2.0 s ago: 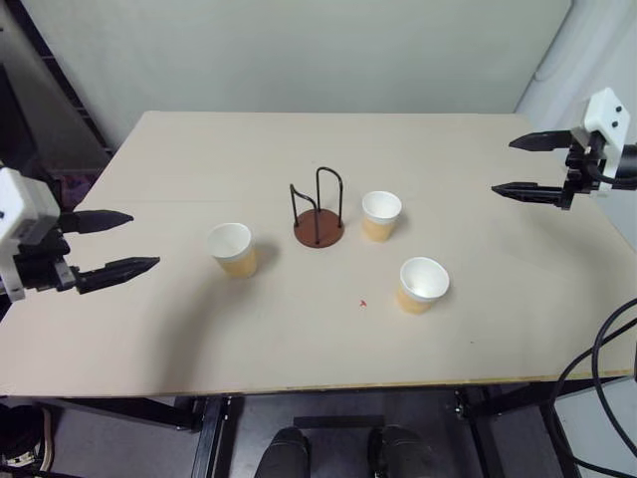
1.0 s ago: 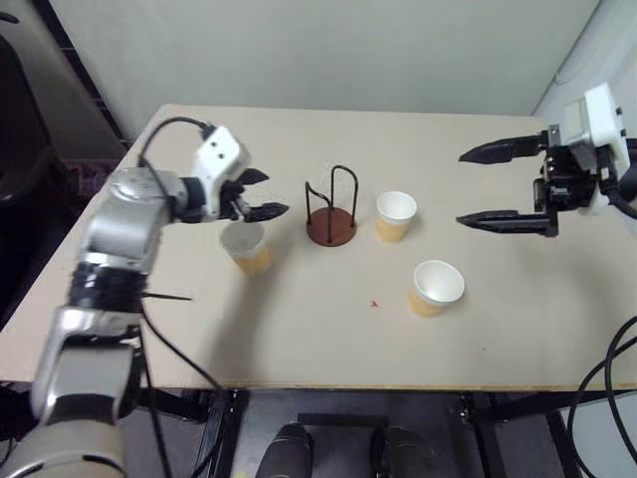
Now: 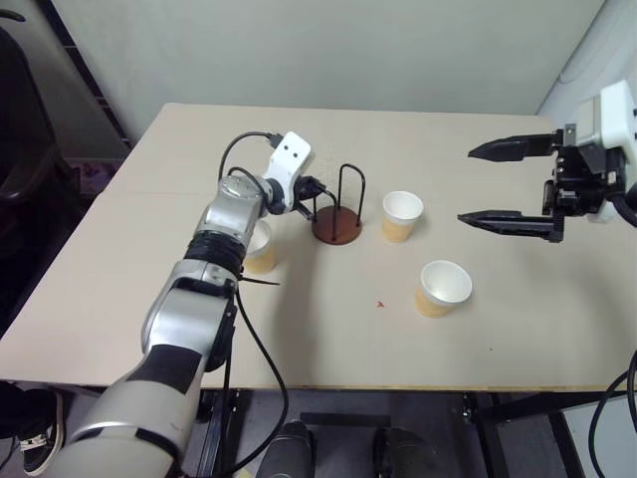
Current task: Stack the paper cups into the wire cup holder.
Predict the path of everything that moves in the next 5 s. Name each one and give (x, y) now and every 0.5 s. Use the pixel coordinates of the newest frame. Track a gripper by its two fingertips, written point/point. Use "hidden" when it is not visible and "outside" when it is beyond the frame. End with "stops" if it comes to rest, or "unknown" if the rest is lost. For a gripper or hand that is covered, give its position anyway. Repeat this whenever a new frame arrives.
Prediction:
wire cup holder with wooden base: (337, 209) (359, 243) (381, 299) (380, 302) (376, 302) (372, 302) (368, 303) (365, 302) stops
tan and white paper cup: (443, 289) (444, 290) (440, 286) (443, 284) (448, 262) (454, 240) (440, 218) (404, 252) (368, 286) (363, 295) (363, 296)
tan and white paper cup: (401, 216) (402, 217) (397, 216) (397, 217) (392, 217) (386, 216) (382, 217) (379, 216) (376, 215) (375, 212) (379, 203)
tan and white paper cup: (252, 245) (253, 248) hidden hidden hidden (238, 254) (234, 255) (232, 254) (230, 254) stops
left gripper: (322, 185)/(325, 189) (350, 203)/(352, 207) (373, 254)/(377, 265) (348, 251)/(359, 287) (291, 252)/(300, 295) (234, 253)/(241, 302) (225, 241)/(235, 289) (234, 226)/(249, 269) (244, 211)/(264, 250) (266, 208)/(288, 243) (273, 218)/(290, 257)
right gripper: (468, 155)/(457, 217) (468, 209)/(470, 267) (457, 248)/(465, 303) (454, 253)/(461, 305) (462, 245)/(458, 284) (470, 238)/(455, 263) (459, 197)/(438, 225) (413, 191)/(403, 224) (368, 185)/(367, 222) (365, 201)/(362, 224) (382, 205)/(372, 223)

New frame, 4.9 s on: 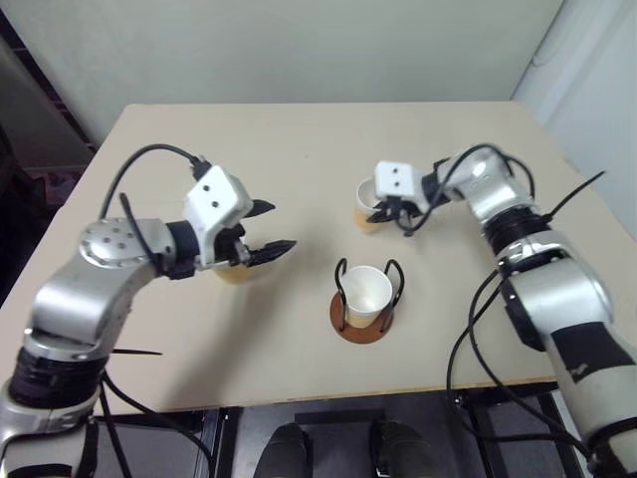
wire cup holder with wooden base: (364, 306) (354, 305) (347, 299) (347, 301) (346, 303) (344, 305) (343, 306) (346, 305) (347, 303) (347, 304) (341, 306)
tan and white paper cup: (365, 296) (354, 296) (348, 291) (347, 293) (346, 295) (345, 297) (344, 298) (347, 297) (349, 295) (349, 296) (343, 298)
tan and white paper cup: (376, 204) (381, 209) (361, 246) (352, 272) (347, 288) (346, 290) (344, 291) (348, 290) (350, 288) (350, 289) (343, 292)
tan and white paper cup: (229, 256) (220, 258) (216, 256) (213, 258) (211, 259) (206, 260) (213, 243) (264, 158) (331, 234) (345, 266) (343, 282)
left gripper: (276, 206)/(297, 242) (266, 255)/(272, 302) (271, 260)/(277, 307) (266, 256)/(274, 300) (247, 239)/(258, 281) (210, 244)/(215, 284) (211, 243)/(216, 267) (249, 167)/(267, 186) (318, 239)/(324, 258) (336, 272)/(329, 292) (283, 243)/(280, 275)
right gripper: (373, 207)/(365, 220) (403, 207)/(386, 238) (372, 246)/(365, 272) (356, 256)/(368, 290) (349, 240)/(378, 291) (365, 196)/(381, 251) (381, 181)/(392, 240) (412, 178)/(422, 238) (434, 197)/(444, 258) (440, 196)/(446, 259) (431, 216)/(438, 270)

